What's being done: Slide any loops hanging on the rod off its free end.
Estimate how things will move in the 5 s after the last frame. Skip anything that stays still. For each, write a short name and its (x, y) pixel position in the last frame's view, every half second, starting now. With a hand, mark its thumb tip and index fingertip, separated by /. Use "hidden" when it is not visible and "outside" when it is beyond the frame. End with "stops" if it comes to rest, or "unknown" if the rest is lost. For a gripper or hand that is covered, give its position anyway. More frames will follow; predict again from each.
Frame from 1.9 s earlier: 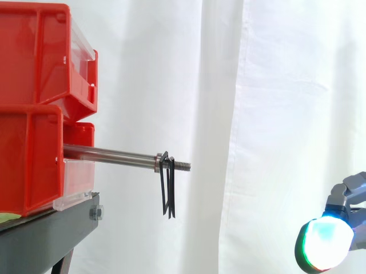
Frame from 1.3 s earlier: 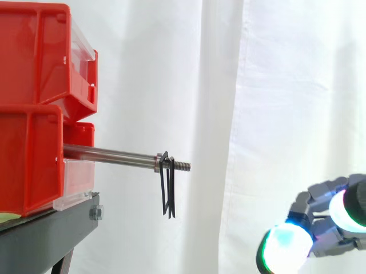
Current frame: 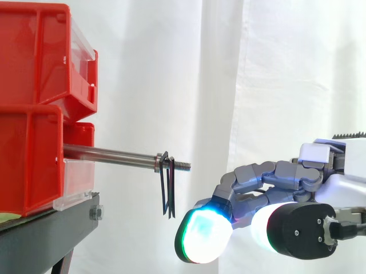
black rectangular loop: (164, 183) (164, 183) (164, 183) (164, 183) (164, 183) (164, 183) (164, 183) (164, 183) (164, 183) (164, 180) (165, 172)
robot hand with glowing fingertips: (254, 228)/(205, 249) (224, 273)/(184, 273) (197, 273)/(143, 273) (189, 268)/(138, 273) (193, 253)/(151, 269) (187, 218)/(147, 241) (190, 211)/(152, 235) (185, 195)/(148, 217) (183, 190)/(145, 213) (193, 213)/(155, 233) (190, 201)/(150, 223)

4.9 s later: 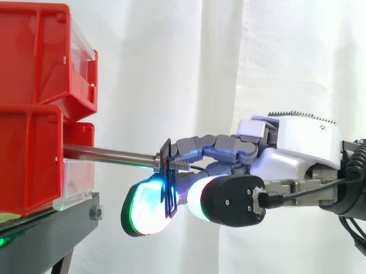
black rectangular loop: (165, 171) (165, 176) (165, 177) (165, 177) (166, 177) (167, 176) (165, 176) (162, 177) (162, 178) (160, 179) (159, 180)
robot hand with glowing fingertips: (190, 198)/(151, 221) (187, 210)/(149, 231) (186, 212)/(147, 232) (186, 206)/(146, 226) (184, 205)/(155, 221) (182, 204)/(165, 217) (177, 195)/(160, 210) (172, 205)/(155, 218) (169, 208)/(155, 223) (165, 207)/(159, 229) (164, 209)/(162, 234)

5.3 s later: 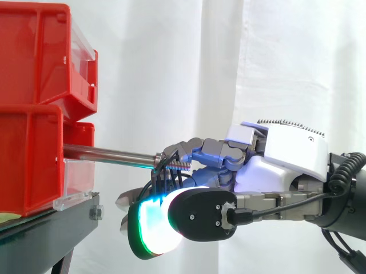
black rectangular loop: (160, 180) (171, 203) (183, 225) hidden hidden hidden hidden hidden hidden hidden hidden
black rectangular loop: (167, 184) (192, 206) (216, 228) (226, 215) (236, 202) (240, 188) (251, 176) (259, 229) hidden hidden hidden
black rectangular loop: (176, 185) (200, 200) (224, 216) (240, 200) (256, 184) (261, 167) (273, 125) (295, 72) (278, 84) (273, 94) (277, 96)
threaded steel rod: (125, 158) (127, 163) (129, 169) stops
robot hand with glowing fingertips: (164, 210)/(164, 236) (199, 218)/(199, 245) (234, 227)/(234, 253) (247, 216)/(247, 240) (260, 205)/(259, 228) (270, 190)/(268, 214) (290, 146)/(280, 167) (302, 106)/(280, 116) (302, 106)/(281, 116) (303, 106)/(282, 117) (304, 103)/(282, 117)

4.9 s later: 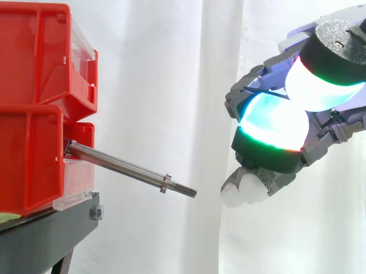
black rectangular loop: (277, 96) (277, 98) (274, 102) (283, 91) (289, 114) (296, 144) (303, 175) (289, 152) (283, 143) stops
robot hand with glowing fingertips: (305, 104)/(283, 117) (300, 95)/(281, 115) (294, 101)/(280, 118) (296, 110)/(283, 124) (304, 135)/(293, 149) (314, 164)/(305, 178) (324, 192)/(316, 208) (307, 167)/(298, 182) (300, 157)/(290, 171) stops

